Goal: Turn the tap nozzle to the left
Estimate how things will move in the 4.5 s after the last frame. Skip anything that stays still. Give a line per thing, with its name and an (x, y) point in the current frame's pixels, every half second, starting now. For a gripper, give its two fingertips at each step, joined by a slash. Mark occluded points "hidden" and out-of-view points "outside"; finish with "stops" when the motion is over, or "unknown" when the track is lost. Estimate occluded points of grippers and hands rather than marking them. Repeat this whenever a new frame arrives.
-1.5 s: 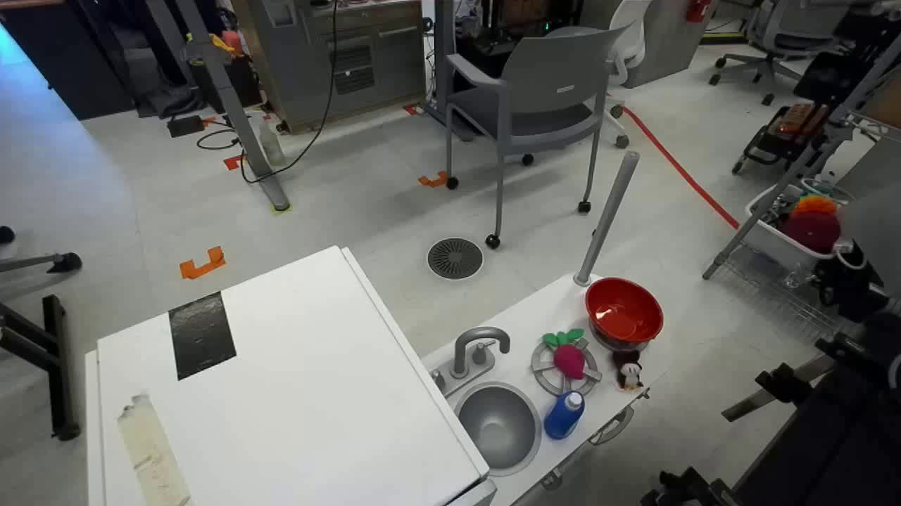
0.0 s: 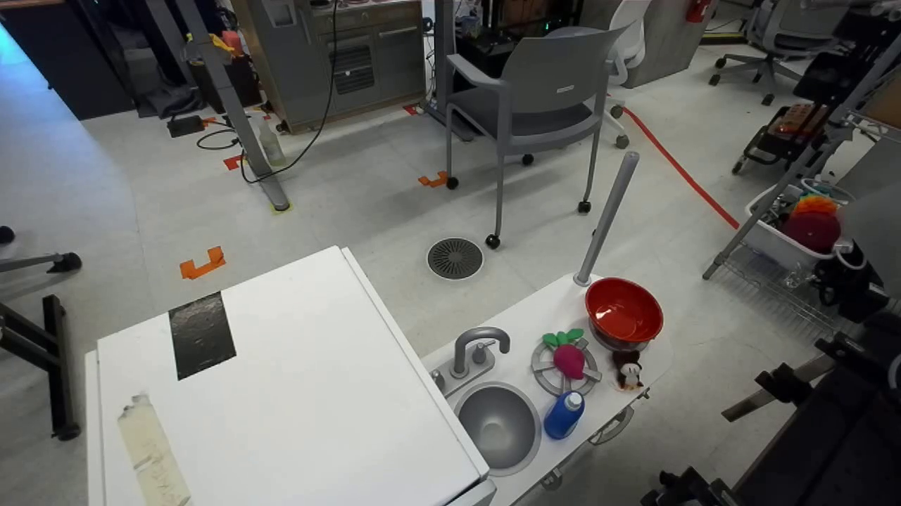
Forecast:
gray curved tap nozzle: (479, 343) (479, 343) (479, 343) (479, 344) (479, 344) (479, 347) (477, 352) (472, 360) stops
black robot gripper: outside outside (667, 350)/(678, 359) (594, 343)/(605, 349) (522, 336)/(532, 340) (489, 336)/(498, 338) (489, 353)/(497, 356) (489, 385)/(497, 391) (505, 389)/(514, 395) (555, 402)/(565, 408)

